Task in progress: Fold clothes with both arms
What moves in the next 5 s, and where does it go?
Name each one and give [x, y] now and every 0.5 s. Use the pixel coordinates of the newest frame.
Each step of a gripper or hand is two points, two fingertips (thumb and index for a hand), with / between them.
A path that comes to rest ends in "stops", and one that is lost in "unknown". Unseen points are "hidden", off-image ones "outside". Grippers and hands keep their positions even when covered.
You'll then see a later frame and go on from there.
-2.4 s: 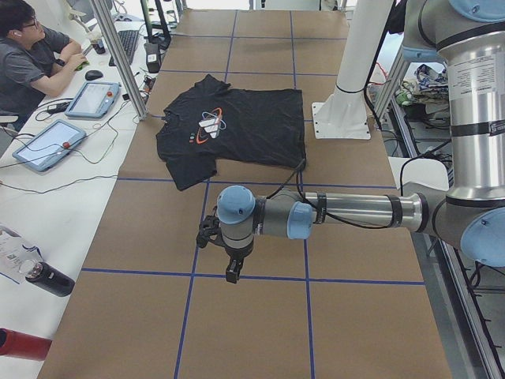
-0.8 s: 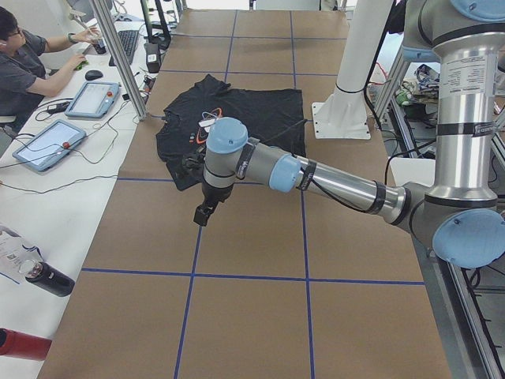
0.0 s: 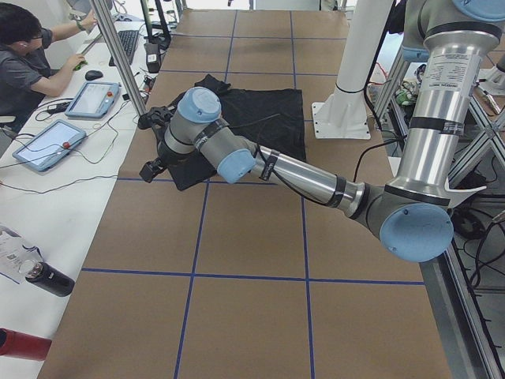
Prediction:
hand on the right: [94, 20]/[99, 13] [121, 20]/[130, 17] [91, 17]/[91, 11] [74, 20]/[71, 13] [64, 24]/[60, 17] [61, 30]/[57, 23] [78, 42]/[79, 39] [96, 53]/[101, 54] [100, 55]/[106, 56] stops
robot's right gripper: [228, 6]/outside [214, 27]/[212, 20] [205, 56]/[205, 48] [207, 68]/[207, 61] [208, 74]/[208, 67] [208, 77]/[208, 71] [208, 76]/[208, 73] [208, 75]/[208, 75] [203, 74]/[203, 74] [197, 81]/[197, 81] [198, 93]/[198, 93]

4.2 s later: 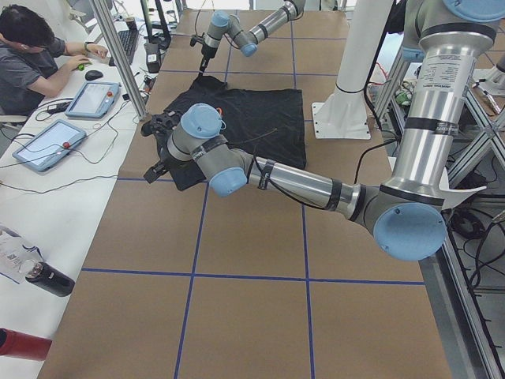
robot's left gripper: [151, 179]/[173, 163] [151, 178]/[173, 163] [151, 179]/[173, 164] [151, 180]/[173, 164] [154, 179]/[175, 164] [162, 178]/[180, 162] [168, 179]/[179, 162] [169, 184]/[175, 168] [170, 188]/[174, 174] [172, 190]/[175, 178] [173, 189]/[176, 179]
robot's right gripper: [200, 75]/[200, 75] [197, 87]/[197, 87] [197, 97]/[197, 97] [194, 101]/[194, 101] [192, 100]/[196, 96] [194, 82]/[200, 72] [206, 51]/[207, 41] [219, 30]/[217, 21] [222, 24]/[221, 15] stops

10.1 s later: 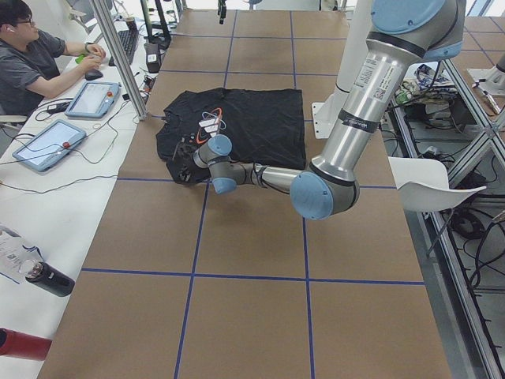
robot's left gripper: [180, 175]/[180, 175] [183, 150]/[183, 150] [197, 132]/[197, 132] [200, 129]/[200, 128] [202, 128]/[205, 116] [223, 118]/[229, 102] [249, 134]/[255, 117] [277, 154]/[282, 138] [294, 163]/[298, 147] [298, 170]/[300, 156] [300, 169]/[302, 159]
robot's right gripper: [221, 23]/[220, 15] [221, 23]/[220, 15] [221, 23]/[220, 15] [221, 23]/[220, 15] [220, 23]/[220, 15] [232, 29]/[232, 22] [259, 46]/[259, 39] [283, 58]/[283, 50] [288, 61]/[287, 53] stops

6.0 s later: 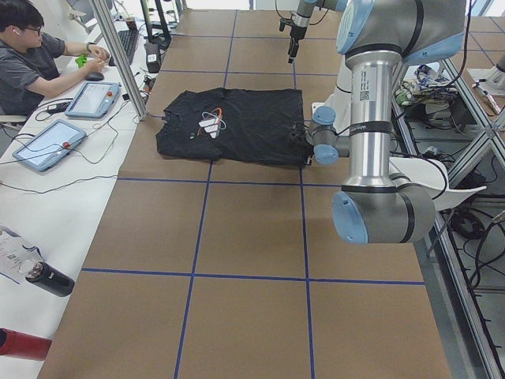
black printed T-shirt: [234, 126] [234, 126] [234, 126] [234, 126] [234, 126] [234, 126] [234, 126] [234, 126] [238, 124] [249, 119] [260, 115]
robot's left gripper: [304, 163]/[304, 163] [304, 161]/[304, 161] [304, 160]/[304, 159] [304, 158]/[304, 158] [304, 158]/[304, 158] [304, 158]/[304, 158] [304, 157]/[304, 157] [304, 156]/[304, 156] [304, 153]/[304, 153] [313, 131]/[313, 130] [331, 106]/[331, 106]
robot's right gripper: [290, 63]/[289, 55] [293, 78]/[294, 70] [297, 86]/[296, 77] [298, 89]/[298, 81] [299, 91]/[299, 85] [299, 93]/[299, 86] [298, 93]/[297, 88] [297, 93]/[297, 89] [295, 89]/[295, 89] [296, 71]/[296, 71] [314, 52]/[314, 51]

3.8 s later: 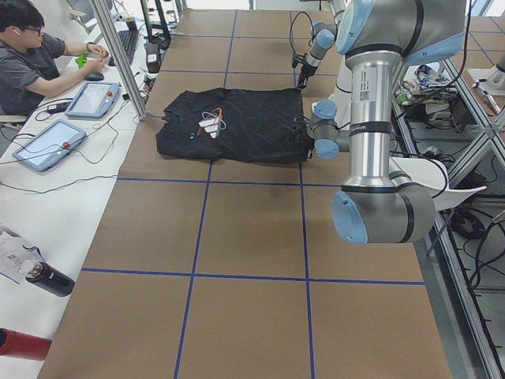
black printed T-shirt: [234, 126] [245, 121] [255, 117] [257, 116] [249, 118] [242, 120] [236, 121] [234, 121] stops
robot's left gripper: [304, 155]/[304, 155] [308, 143]/[308, 143] [325, 113]/[325, 113] [323, 109]/[323, 109] [275, 118]/[275, 118] [245, 116]/[245, 115] [225, 119]/[225, 119] [211, 129]/[211, 129] [202, 134]/[203, 134] [195, 143]/[195, 143] [193, 149]/[193, 149]
robot's right gripper: [296, 91]/[296, 91] [292, 81]/[292, 81] [308, 58]/[308, 57] [308, 49]/[308, 49] [281, 56]/[281, 55] [257, 46]/[257, 46] [234, 54]/[234, 54] [220, 61]/[220, 60] [213, 64]/[213, 63] [212, 66]/[212, 66] [210, 71]/[210, 71]

